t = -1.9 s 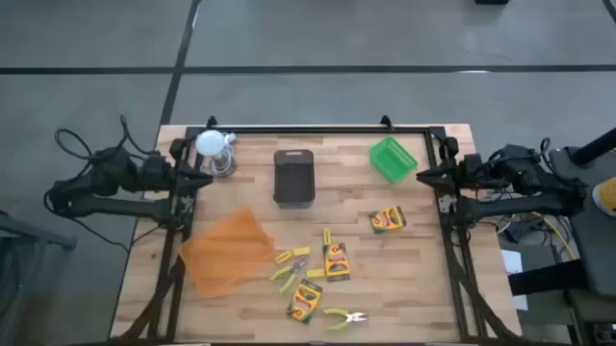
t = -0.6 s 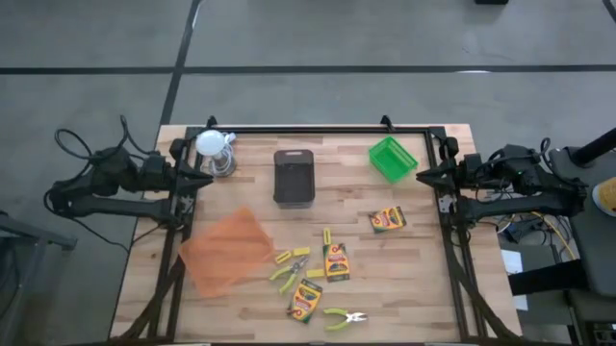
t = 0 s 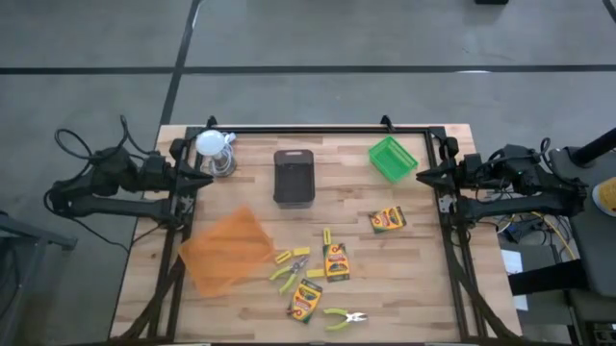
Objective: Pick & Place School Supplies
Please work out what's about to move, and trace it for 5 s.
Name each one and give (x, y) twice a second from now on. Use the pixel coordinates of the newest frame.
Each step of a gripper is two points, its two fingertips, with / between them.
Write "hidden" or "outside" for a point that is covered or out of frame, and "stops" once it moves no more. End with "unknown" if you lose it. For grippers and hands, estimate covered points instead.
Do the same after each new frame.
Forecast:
robot's right gripper: (414, 179)/(414, 176) (414, 179)/(414, 176) (414, 179)/(414, 176) (414, 179)/(413, 177) (410, 187)/(409, 184) (408, 191)/(408, 189) (404, 195)/(404, 193) (399, 197)/(400, 193) (395, 206)/(396, 192) (390, 215)/(391, 194) (392, 220)/(390, 198)

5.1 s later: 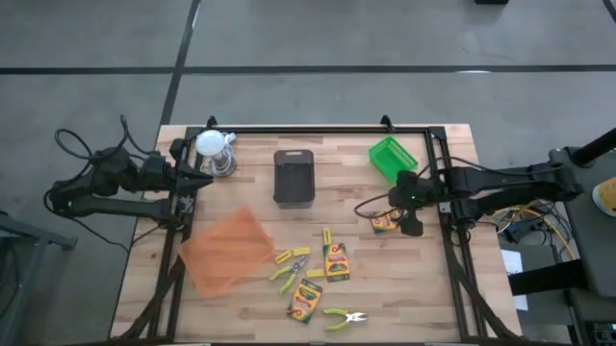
robot's right gripper: (391, 221)/(389, 199) (386, 224)/(385, 202) (384, 223)/(381, 201) (383, 222)/(381, 200) (381, 224)/(380, 202) (381, 228)/(380, 207) (382, 231)/(381, 210) (384, 232)/(382, 212) (384, 231)/(381, 211) (381, 231)/(378, 210) (380, 232)/(376, 214)

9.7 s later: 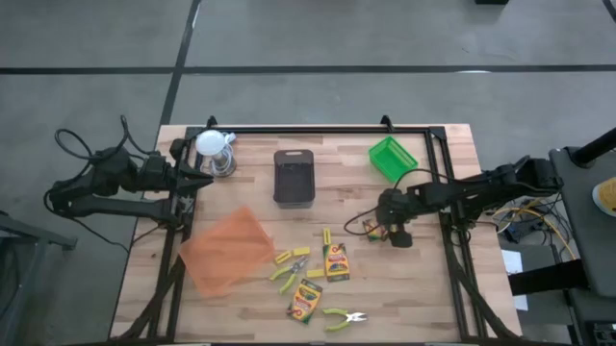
yellow crayon box: (380, 226) (380, 226) (380, 226) (379, 224) (376, 220) (366, 211) (356, 204) (356, 203) (355, 203) (353, 197) (353, 196)
robot's left gripper: (226, 181)/(226, 184) (226, 181)/(226, 184) (226, 181)/(226, 184) (226, 181)/(226, 184) (226, 181)/(226, 184) (226, 181)/(226, 184) (226, 181)/(226, 184) (226, 181)/(226, 184) (226, 181)/(226, 184) (228, 170)/(228, 172) (245, 165)/(246, 167)
robot's right gripper: (385, 237)/(382, 216) (385, 238)/(382, 217) (385, 237)/(382, 218) (384, 236)/(381, 218) (380, 232)/(378, 213) (366, 224)/(364, 203) (356, 216)/(355, 195) (356, 217)/(354, 195) (356, 217)/(354, 196) (354, 211)/(355, 190) (354, 210)/(356, 190)

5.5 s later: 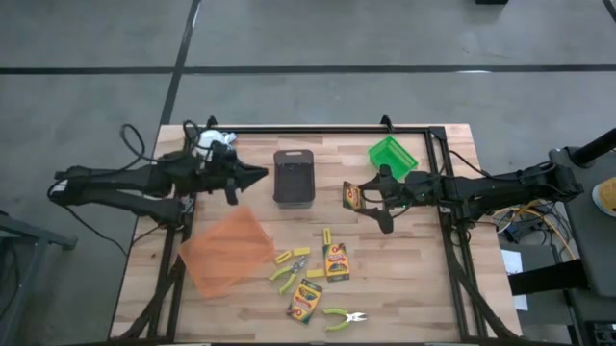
robot's left gripper: (268, 168)/(268, 170) (271, 168)/(272, 169) (271, 168)/(272, 169) (271, 168)/(272, 170) (272, 171)/(272, 172) (279, 170)/(281, 170) (290, 176)/(297, 175) (302, 179)/(310, 178) stops

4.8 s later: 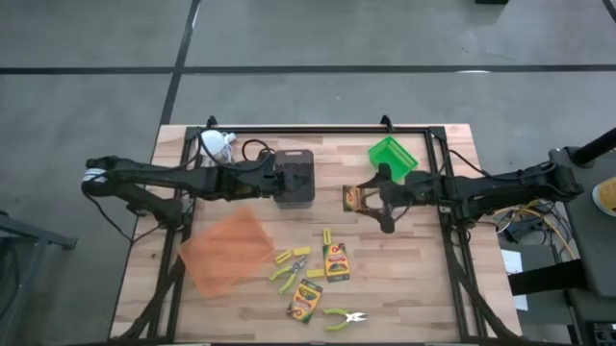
yellow crayon box: (354, 199) (354, 196) (339, 198) (326, 189) (321, 186) stops
robot's right gripper: (355, 211)/(355, 189) (355, 210)/(357, 189) (341, 211)/(342, 190) (328, 200)/(330, 178) (322, 198)/(324, 175) stops

